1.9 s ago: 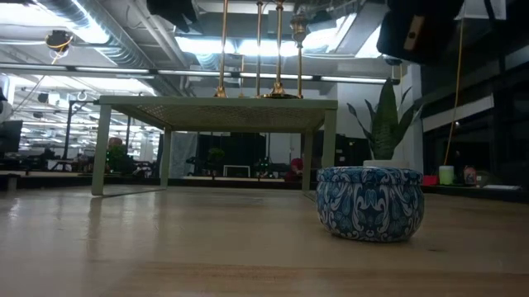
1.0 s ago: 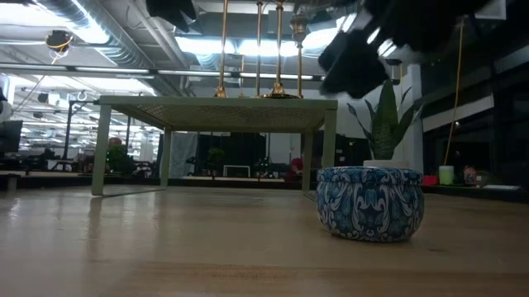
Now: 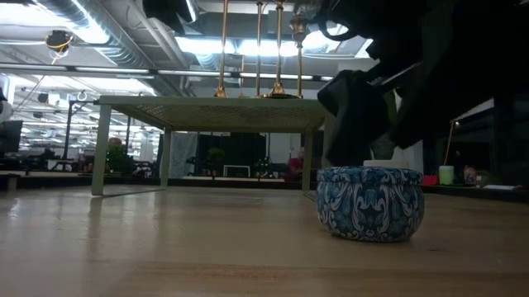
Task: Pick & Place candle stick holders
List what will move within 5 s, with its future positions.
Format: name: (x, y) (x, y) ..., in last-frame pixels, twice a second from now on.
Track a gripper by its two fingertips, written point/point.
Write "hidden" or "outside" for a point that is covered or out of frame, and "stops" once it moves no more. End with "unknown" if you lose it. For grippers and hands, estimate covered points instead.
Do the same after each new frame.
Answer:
blue patterned candle tin: (370, 204) (383, 184) (396, 164) (405, 135) (397, 66) hidden hidden hidden hidden hidden hidden
robot's left gripper: (181, 33)/(188, 21) (181, 33)/(188, 21) (181, 33)/(188, 21) (181, 33)/(188, 21) (181, 33)/(188, 21) (189, 14)/outside outside outside outside outside outside
robot's right gripper: (393, 151)/(331, 165) (407, 222)/(343, 214) (404, 234)/(367, 226) (342, 167)/(333, 165) (346, 102)/(347, 104) outside outside outside outside outside outside

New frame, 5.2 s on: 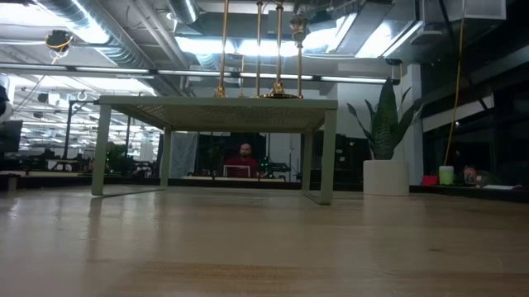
robot's right gripper: outside outside outside outside (324, 10)/(324, 5) (327, 68)/(325, 55) (322, 102)/(317, 87) (315, 115)/(309, 97) (315, 111)/(310, 91) (331, 74)/(332, 74) (340, 66)/(339, 72)

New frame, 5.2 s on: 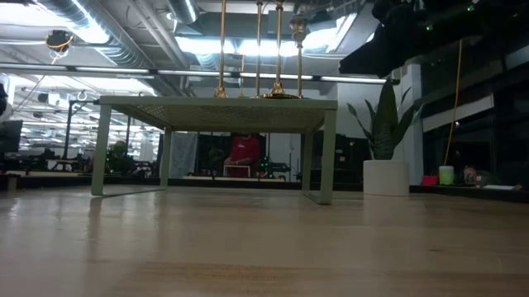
gold candlestick holder: (222, 50) (222, 50) (222, 50) (222, 50) (220, 49) (198, 47) (173, 49) (166, 50) stops
robot's left gripper: outside outside (210, 16)/(211, 0) (226, 13)/(226, 0) (227, 5)/(227, 5) (200, 1)/(200, 1) (181, 11)/(181, 11) (176, 17)/(176, 12) outside outside outside
robot's right gripper: (340, 66)/(339, 72) (339, 64)/(339, 71) (339, 65)/(339, 71) (339, 65)/(339, 71) (339, 66)/(339, 71) (339, 66)/(339, 72) (339, 67)/(339, 72) (339, 67)/(339, 72) (339, 67)/(339, 72) (342, 35)/(343, 44) outside

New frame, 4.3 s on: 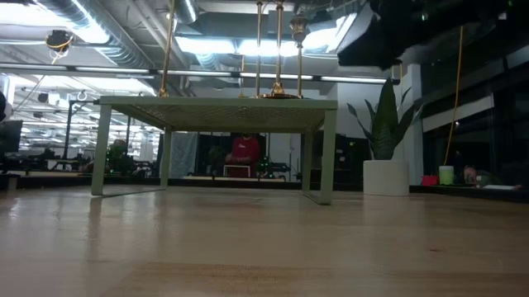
gold candlestick holder: (259, 48) (259, 48) (259, 48) (259, 48) (259, 48) (250, 45) (236, 43) (216, 46) (215, 46) (218, 47) (221, 48)
robot's right gripper: (338, 59)/(339, 66) outside/(327, 6) outside/(278, 2) outside/(264, 7) outside/(256, 2) outside outside outside outside stops

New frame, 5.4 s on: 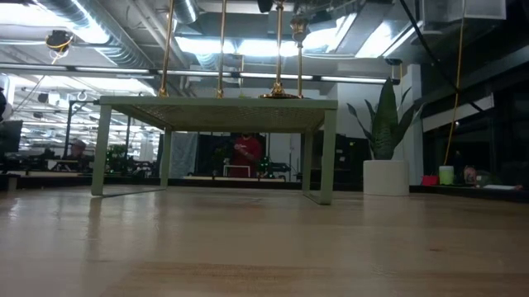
robot's right gripper: outside outside outside (274, 65)/(274, 65) (267, 95)/(267, 95) (264, 117)/(264, 117) (258, 113)/(258, 113) (257, 105)/(257, 105) (267, 87)/(267, 87) (319, 84)/(319, 84) (322, 104)/(322, 104)

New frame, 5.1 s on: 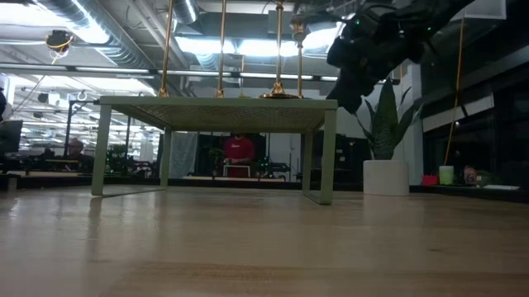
gold candlestick holder: (279, 48) (279, 48) (279, 48) (279, 48) (279, 48) (279, 48) (279, 48) (279, 48) (270, 49) (264, 50) (264, 50)
robot's right gripper: (321, 107)/(321, 107) (308, 108)/(308, 108) (302, 103)/(302, 103) (333, 74)/(331, 78) (334, 43)/(329, 57) outside/(329, 5) (280, 47)/(286, 54) (293, 88)/(294, 88) (273, 95)/(274, 96) (270, 92)/(271, 92) (325, 58)/(325, 59)

